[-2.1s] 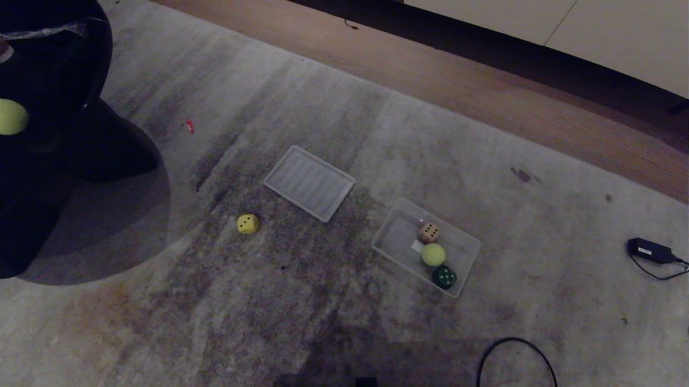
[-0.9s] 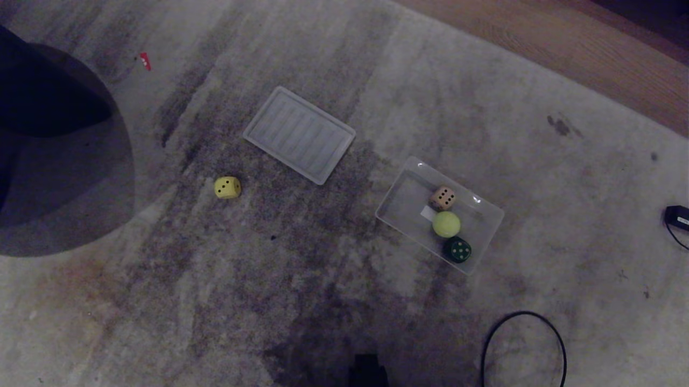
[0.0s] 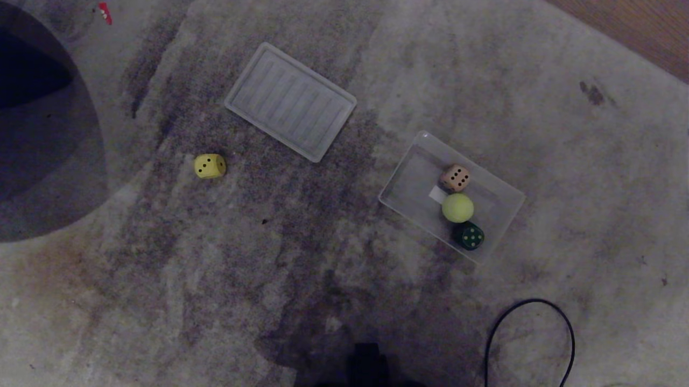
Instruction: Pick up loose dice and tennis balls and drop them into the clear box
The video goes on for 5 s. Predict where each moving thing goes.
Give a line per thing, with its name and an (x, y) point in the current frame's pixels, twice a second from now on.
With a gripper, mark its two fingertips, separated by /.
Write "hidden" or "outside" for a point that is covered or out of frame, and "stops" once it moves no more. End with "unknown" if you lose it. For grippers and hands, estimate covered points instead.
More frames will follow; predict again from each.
red die: hidden hidden (687, 342) (620, 276) (532, 213) (476, 194) stops
yellow-green tennis ball: (458, 207) (458, 207) (458, 207) (458, 207) (455, 209) (449, 213) (445, 216) (451, 213) stops
robot's right gripper: outside outside outside (610, 269)/(638, 281) (509, 193)/(527, 205) (482, 182)/(504, 199) (514, 206)/(541, 220) (614, 283)/(615, 283) outside outside outside

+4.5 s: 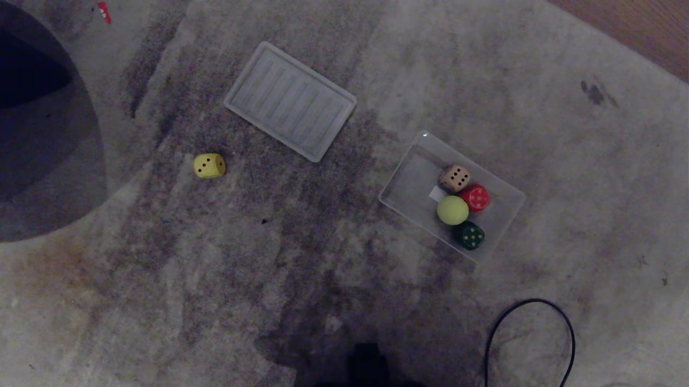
red die: (475, 198) (475, 198) (475, 198) (469, 204) (461, 216) (453, 228) (448, 242) (443, 255) (439, 269) (437, 283) (435, 298)
yellow-green tennis ball: (452, 210) (452, 210) (452, 210) (449, 215) (442, 227) (436, 239) (431, 251) (428, 265) (425, 278) (422, 293) (421, 307)
yellow die: (210, 166) (210, 166) (210, 166) (216, 173) (227, 187) (237, 202) (245, 218) (251, 233) (256, 248) (260, 263) (263, 279)

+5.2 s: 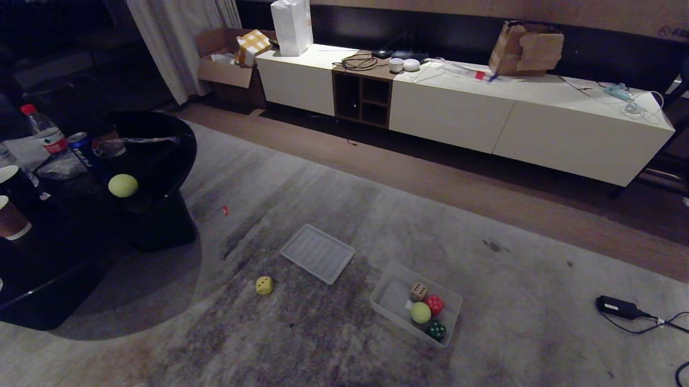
red die: (434, 304) (433, 318) (433, 322) (483, 345) (529, 372) hidden hidden hidden hidden hidden hidden
yellow-green tennis ball: (421, 313) (420, 327) (420, 332) (467, 350) (510, 374) hidden hidden hidden hidden hidden hidden
yellow die: (264, 286) (266, 300) (266, 305) (314, 291) (370, 286) (423, 291) (457, 301) (466, 311) (477, 340) (489, 369) (491, 377)

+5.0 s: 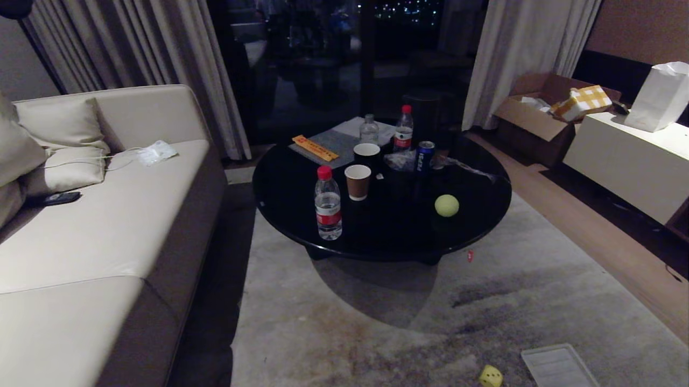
red die: hidden hidden hidden hidden hidden hidden hidden hidden (613, 386) (619, 382) (624, 375)
yellow die: (491, 377) (437, 351) (402, 341) (398, 339) (398, 325) (399, 310) (399, 296) (401, 283) (403, 269) (405, 256) (408, 244)

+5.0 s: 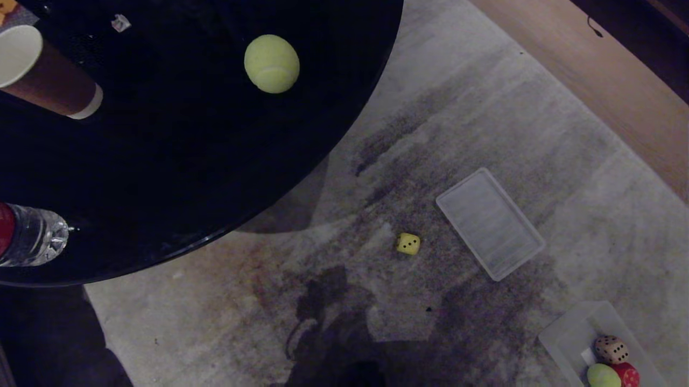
red die: (624, 375) (630, 367) (636, 359) stops
yellow-green tennis ball: (604, 377) (608, 370) (615, 361) stops
yellow die: (408, 244) (412, 232) (417, 221) stops
robot's right gripper: outside outside outside outside outside (639, 305)/(640, 306) (512, 280)/(513, 280) (444, 267)/(454, 268) (422, 262)/(450, 257) (411, 247)/(443, 241) (408, 241)/(443, 230)

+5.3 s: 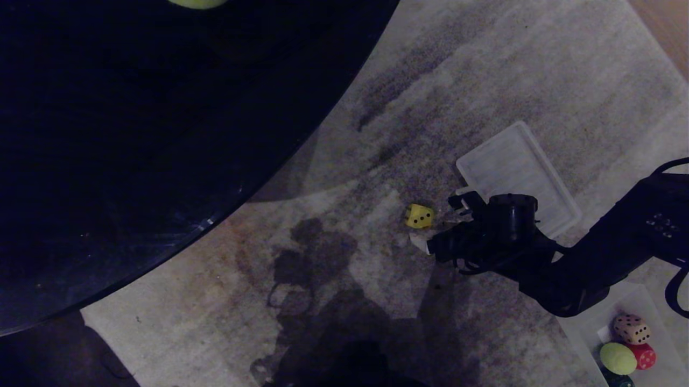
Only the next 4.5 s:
yellow die: (420, 217) (420, 217) (420, 217) (419, 217) (419, 217) (425, 218) (454, 222) (536, 258) (631, 337) hidden
robot's right gripper: (411, 239)/(446, 224) (406, 227)/(441, 209) (401, 223)/(435, 206) (397, 227)/(431, 209) (398, 228)/(431, 211) (404, 223)/(426, 212) (431, 228)/(455, 218) (507, 254)/(537, 249) (622, 341)/(664, 339) outside

